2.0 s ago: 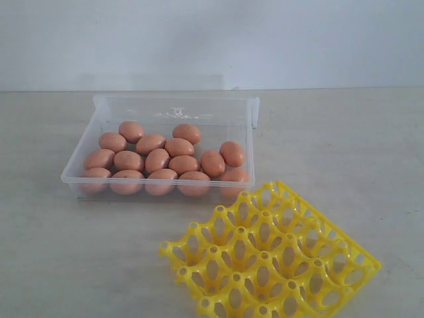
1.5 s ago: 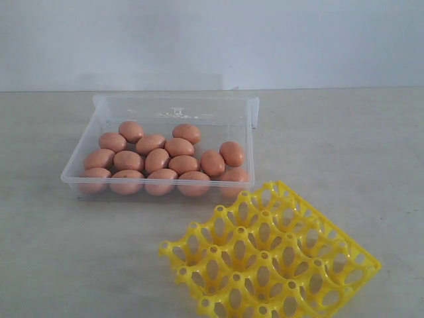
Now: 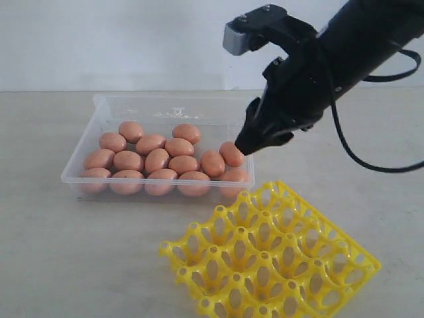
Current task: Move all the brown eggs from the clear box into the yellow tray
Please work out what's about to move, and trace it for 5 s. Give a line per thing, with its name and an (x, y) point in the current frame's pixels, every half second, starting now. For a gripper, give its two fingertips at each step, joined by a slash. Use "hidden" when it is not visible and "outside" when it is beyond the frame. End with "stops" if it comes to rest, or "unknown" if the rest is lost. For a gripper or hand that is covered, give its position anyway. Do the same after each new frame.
brown egg: (213, 163) (213, 163) (213, 163) (215, 163) (219, 164) (216, 144) (193, 91) hidden (148, 170) (171, 176) (200, 183)
brown egg: (232, 154) (232, 154) (232, 154) (233, 152) (237, 148) (236, 148) (222, 149) (205, 152) hidden hidden hidden
robot's right gripper: (238, 146)/(253, 131) (197, 121)/(221, 115) (197, 143)/(220, 137) (201, 156)/(221, 150) (204, 166)/(223, 160) (202, 157)/(221, 150) (193, 89)/(216, 85) (135, 48)/(169, 40) (123, 176)/(155, 160) (129, 201)/(158, 186) (210, 126)/(240, 124)

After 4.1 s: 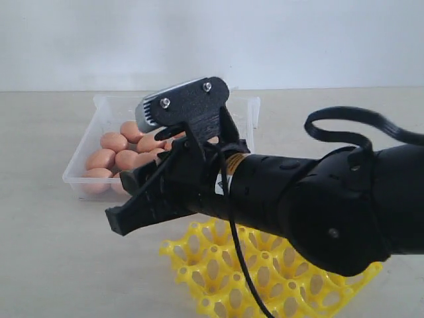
brown egg: (148, 170) (177, 177) (206, 184) (203, 199) (172, 218) (189, 224) (185, 230) (182, 235) (182, 239) (184, 241) (185, 244)
robot's right gripper: (124, 180)/(155, 163) (121, 174)/(152, 161) (241, 159)/(269, 156) (182, 206)/(210, 191) (149, 228)/(175, 207) (168, 231)/(194, 216) (160, 237)/(185, 220) (162, 247)/(186, 228) (160, 249)/(187, 226) (140, 194)/(171, 170) (145, 146)/(181, 132)

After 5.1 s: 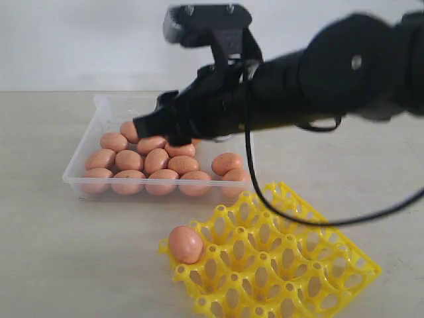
brown egg: (227, 164) (227, 164) (227, 164) (227, 165) hidden (237, 168) (226, 157) (208, 140) (217, 116) (243, 88) (268, 61)
robot's right gripper: (150, 125)/(186, 115) (221, 152)/(237, 129) (209, 162)/(212, 136) (213, 167)/(215, 141) (217, 172)/(221, 148) (221, 176)/(227, 156) (211, 162)/(222, 144) (189, 144)/(207, 134) (197, 121)/(219, 115) (247, 63)/(275, 61) (266, 24)/(299, 26)

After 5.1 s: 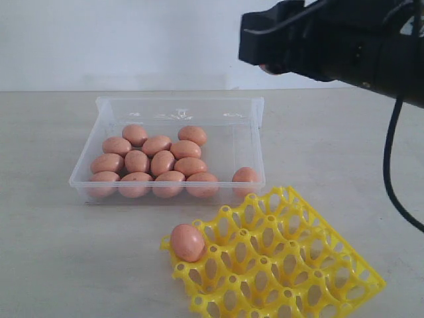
brown egg: (274, 55) hidden hidden hidden hidden hidden hidden (215, 217) (219, 221) (219, 221) hidden
robot's right gripper: (242, 22)/(276, 19) (137, 30)/(180, 17) (126, 155)/(158, 143) (194, 150)/(218, 151) (190, 205)/(213, 195) (191, 194)/(213, 182) (191, 204)/(212, 192) (190, 212)/(212, 200) (194, 217)/(215, 205) (194, 217)/(215, 205) (189, 219)/(219, 202)

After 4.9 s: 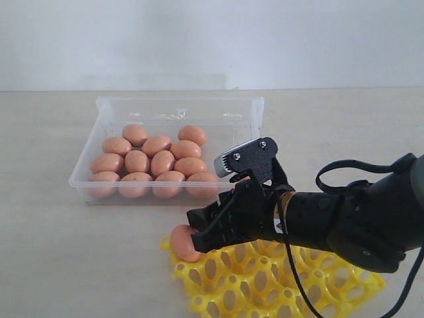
robot's right gripper: (189, 219)/(219, 202) (181, 150)/(214, 134) (268, 5)/(269, 4) (338, 38)/(339, 38) (358, 126)/(358, 126) (275, 125)/(275, 125) (192, 132)/(209, 123) (182, 153)/(189, 135) (182, 171)/(188, 152) (184, 175)/(190, 156) (183, 173)/(190, 156)

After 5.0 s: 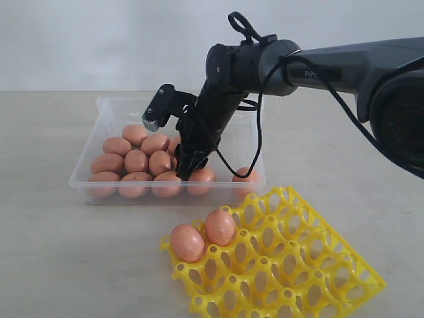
brown egg: hidden (194, 160) hidden hidden hidden (231, 147) (228, 187) (239, 201) (244, 209) (247, 212) (247, 212)
robot's right gripper: (183, 173)/(190, 156) (185, 167)/(194, 151) (166, 141)/(182, 129) (165, 135)/(183, 127) (230, 102)/(254, 98) (222, 144)/(244, 143) (218, 184)/(237, 184) (228, 201)/(248, 198) (235, 213)/(255, 204) (231, 197)/(257, 186) (246, 104)/(266, 97)

